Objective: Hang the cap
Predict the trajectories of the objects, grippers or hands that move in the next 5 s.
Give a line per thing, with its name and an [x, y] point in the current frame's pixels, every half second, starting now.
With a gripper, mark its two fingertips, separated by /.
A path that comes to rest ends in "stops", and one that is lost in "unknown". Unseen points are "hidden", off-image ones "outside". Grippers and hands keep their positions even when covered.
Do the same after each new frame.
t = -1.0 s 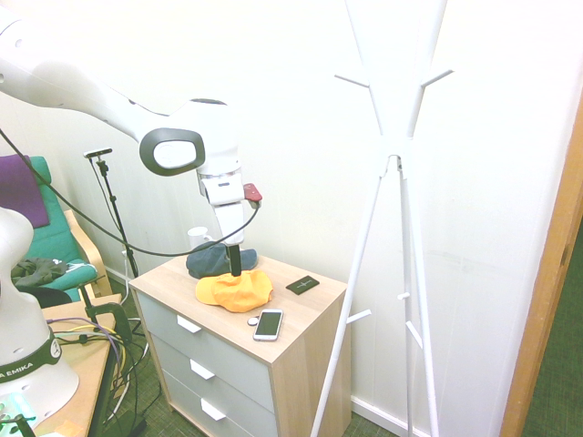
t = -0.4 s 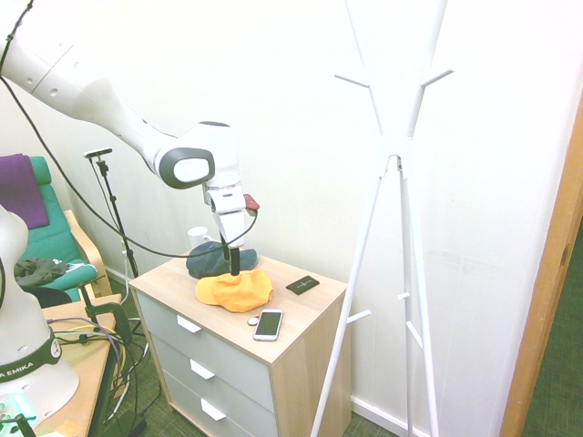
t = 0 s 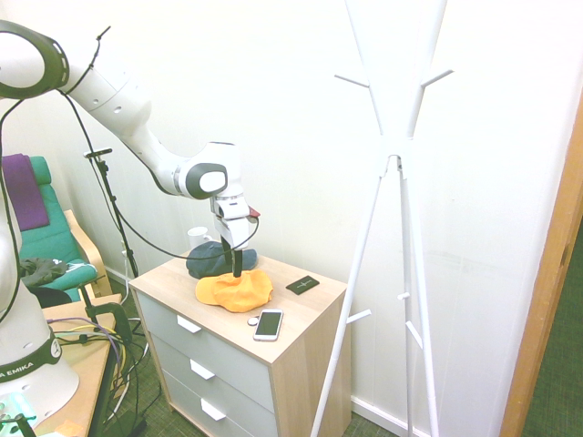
yellow baseball cap: [235, 291] [235, 291] [235, 291] [235, 291] [237, 292] [239, 292] [241, 292] [266, 268] [278, 229] [280, 182] [282, 127]
gripper: [237, 273]/[229, 263] [248, 274]/[238, 265] [254, 279]/[244, 270] [256, 278]/[246, 270] [256, 277]/[250, 273] [255, 276]/[253, 274] [255, 271]/[254, 271] [265, 250]/[264, 250] [277, 192]/[276, 195] [271, 137]/[271, 141] [269, 85]/[268, 89]

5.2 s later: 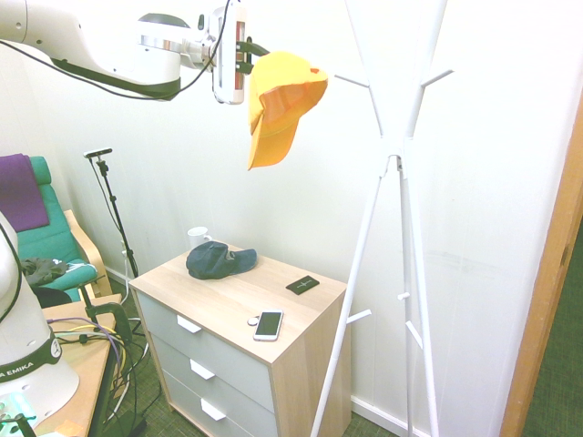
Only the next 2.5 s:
yellow baseball cap: [282, 104] [296, 110] [310, 116] [322, 123] [331, 133] [341, 143]
gripper: [269, 60]/[268, 64] [281, 27]/[281, 32] [303, 56]/[302, 61] [303, 81]/[302, 86] [304, 77]/[302, 95] [309, 86]/[302, 118]

